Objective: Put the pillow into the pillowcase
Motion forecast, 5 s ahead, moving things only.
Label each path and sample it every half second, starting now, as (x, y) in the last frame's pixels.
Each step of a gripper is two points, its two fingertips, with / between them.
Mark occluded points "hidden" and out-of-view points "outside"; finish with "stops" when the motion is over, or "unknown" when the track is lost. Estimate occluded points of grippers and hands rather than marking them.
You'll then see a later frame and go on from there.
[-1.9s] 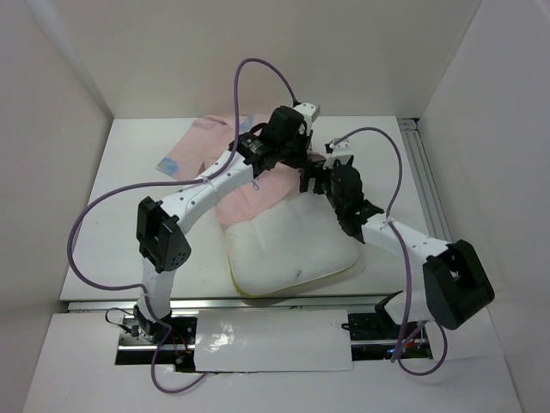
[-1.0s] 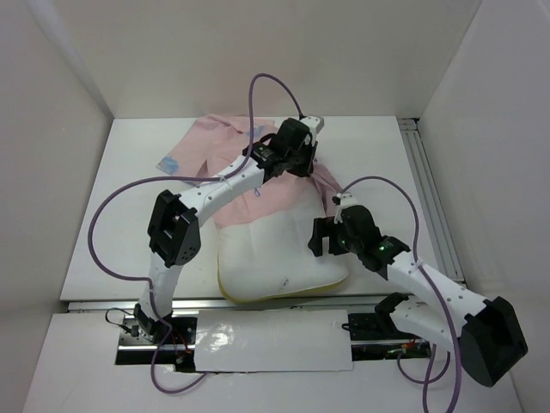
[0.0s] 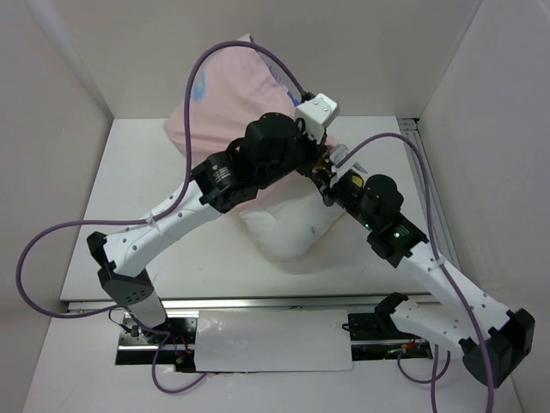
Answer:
white pillow with yellow edge: (272, 181) (281, 209) (270, 200) (275, 200) (276, 199) (277, 199) (277, 199) (277, 198) (277, 195) (273, 185) (255, 192)
pink printed pillowcase: (242, 127) (237, 173) (242, 164) (250, 164) (254, 166) (255, 166) (255, 166) (255, 166) (257, 167) (259, 179) (242, 188)
robot's left gripper: (327, 148)/(327, 148) (311, 150)/(311, 150) (329, 159)/(329, 159) (308, 153)/(332, 161) (212, 190)/(240, 188) (201, 243)/(224, 239) (222, 236)/(240, 237) (232, 222)/(247, 225) (240, 220)/(240, 220) (261, 222)/(261, 222) (266, 240)/(266, 240)
robot's right gripper: (308, 170)/(308, 170) (312, 177)/(312, 177) (308, 173)/(308, 173) (316, 180)/(344, 175) (265, 223)/(290, 206) (261, 259)/(280, 241) (274, 245)/(274, 245) (275, 244)/(275, 244) (275, 240)/(275, 240) (267, 191)/(267, 191) (260, 195)/(260, 195)

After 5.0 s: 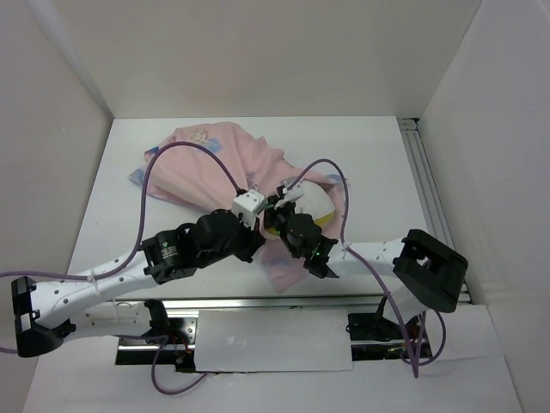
white pillow with yellow edge: (255, 192) (258, 193) (258, 194) (258, 194) (258, 194) (257, 192) (260, 181) (256, 164) (269, 170) (282, 176) (288, 179)
pink printed pillowcase: (242, 188) (244, 189) (245, 191) (246, 191) (246, 191) (246, 189) (253, 179) (265, 174) (274, 176) (283, 177) (287, 178)
robot's left gripper: (266, 240)/(266, 240) (269, 248)/(278, 254) (267, 202)/(296, 210) (295, 170)/(318, 183) (289, 158)/(310, 166) (306, 160)/(306, 160) (307, 120)/(307, 120) (318, 123)/(318, 123) (303, 121)/(336, 137) (239, 143)/(269, 146) (218, 156)/(241, 151)
robot's right gripper: (260, 195)/(260, 195) (268, 224)/(295, 218) (309, 219)/(339, 222) (356, 186)/(377, 200) (325, 192)/(345, 202) (322, 193)/(323, 193) (309, 170)/(309, 170) (281, 158)/(281, 158) (310, 152)/(311, 152) (348, 201)/(375, 210) (333, 199)/(361, 204)

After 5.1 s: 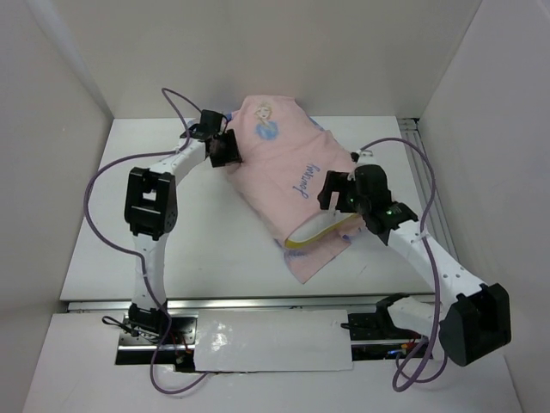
white pillow with yellow edge: (288, 179) (274, 184) (248, 190) (244, 192) (244, 192) (244, 192) (244, 192) (242, 189) (236, 184) (230, 183) (226, 186)
pink printed pillowcase: (287, 178) (274, 184) (243, 191) (240, 192) (240, 192) (240, 192) (240, 192) (238, 191) (235, 190) (230, 188) (228, 188)
robot's left gripper: (229, 164)/(241, 161) (225, 182)/(225, 182) (190, 203)/(218, 195) (276, 198)/(304, 207) (303, 210)/(303, 210) (293, 198)/(311, 207) (293, 214)/(300, 219) (292, 213)/(292, 213) (300, 211)/(300, 211) (296, 202)/(296, 202) (289, 202)/(315, 216)
robot's right gripper: (319, 197)/(346, 198) (301, 211)/(321, 210) (286, 202)/(311, 199) (329, 213)/(350, 219) (329, 223)/(347, 229) (317, 227)/(334, 231) (320, 226)/(337, 231) (309, 227)/(324, 230) (293, 210)/(293, 210) (282, 196)/(282, 196) (321, 199)/(338, 206)

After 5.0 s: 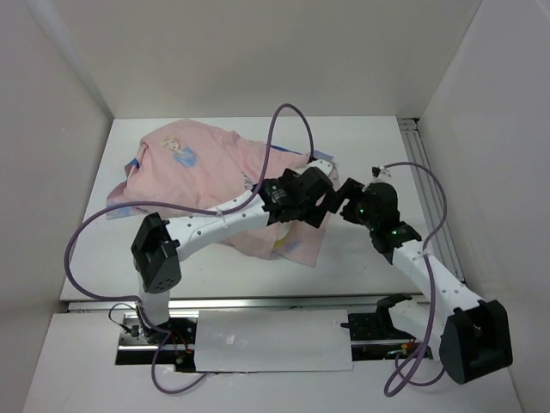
white pillow with yellow edge: (226, 186) (226, 186) (226, 186) (226, 184) (227, 177) (226, 175) (229, 175) (239, 173) (265, 172) (285, 178) (300, 182)
pink printed pillowcase: (228, 188) (228, 188) (228, 188) (228, 188) (228, 183) (229, 182) (228, 179) (241, 182) (271, 183) (286, 188) (299, 191)
robot's left gripper: (288, 201)/(315, 214) (275, 190)/(299, 202) (283, 198)/(304, 211) (285, 197)/(285, 197) (275, 173)/(275, 173) (276, 174)/(276, 174) (273, 168)/(273, 168) (261, 169)/(261, 169) (249, 165)/(249, 165) (290, 183)/(290, 183) (294, 189)/(294, 189)
robot's right gripper: (325, 199)/(342, 207) (342, 208)/(362, 219) (342, 210)/(363, 219) (334, 212)/(351, 218) (301, 208)/(315, 211) (279, 188)/(296, 191) (278, 185)/(281, 185) (303, 188)/(303, 188) (348, 201)/(348, 201) (336, 206)/(336, 206) (346, 204)/(346, 204)

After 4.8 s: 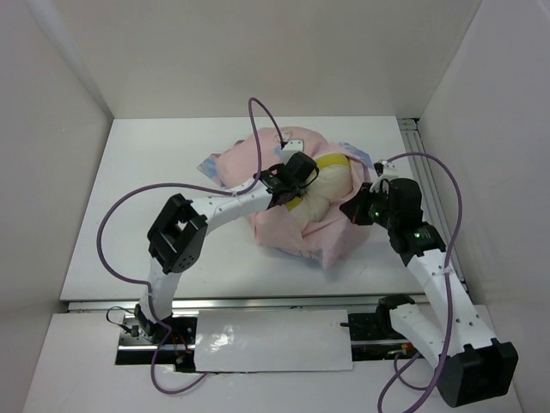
white pillow with yellow edge: (299, 182) (300, 182) (302, 185) (303, 187) (304, 187) (305, 191) (305, 192) (301, 185) (296, 181) (291, 187) (293, 190)
robot's left gripper: (293, 188)/(293, 188) (294, 188)/(294, 188) (298, 190)/(298, 190) (297, 194)/(320, 204) (321, 191)/(338, 204) (324, 160)/(341, 175) (331, 208)/(346, 221) (337, 198)/(353, 207) (320, 190)/(340, 194) (292, 185)/(317, 193) (287, 214)/(308, 224)
robot's right gripper: (341, 206)/(341, 206) (353, 207)/(353, 207) (351, 196)/(351, 196) (347, 190)/(347, 190) (356, 197)/(356, 197) (358, 201)/(358, 201) (356, 208)/(356, 208) (363, 189)/(363, 189) (369, 198)/(369, 198) (367, 192)/(367, 192) (360, 193)/(360, 193)

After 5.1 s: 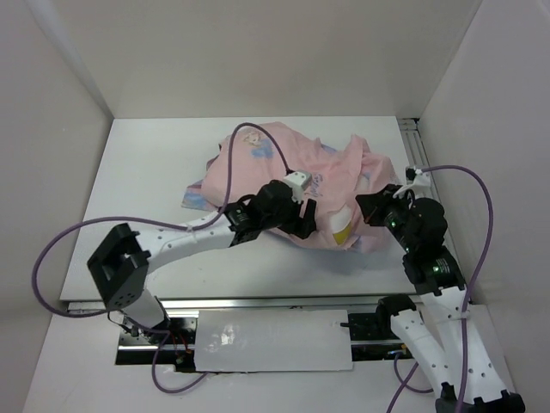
white pillow with yellow edge: (294, 191) (306, 167) (315, 170) (318, 174) (318, 174) (272, 185) (231, 197) (229, 197) (230, 194) (236, 187) (239, 186)
pink printed pillowcase: (297, 190) (313, 164) (321, 172) (323, 174) (324, 174) (279, 184) (241, 197) (240, 197) (241, 194) (246, 186) (253, 186)
robot's left gripper: (296, 215)/(315, 226) (324, 210)/(338, 212) (303, 200)/(320, 201) (291, 186)/(316, 190) (261, 152)/(284, 149) (239, 178)/(239, 178) (182, 210)/(209, 199) (251, 216)/(279, 225) (278, 227)/(290, 233) (286, 205)/(286, 205) (288, 206)/(288, 206)
robot's right gripper: (357, 195)/(357, 195) (354, 201)/(354, 201) (348, 214)/(367, 222) (352, 213)/(377, 223) (336, 208)/(353, 212) (322, 208)/(326, 208) (285, 213)/(303, 209) (302, 208)/(325, 204) (315, 213)/(315, 213) stops

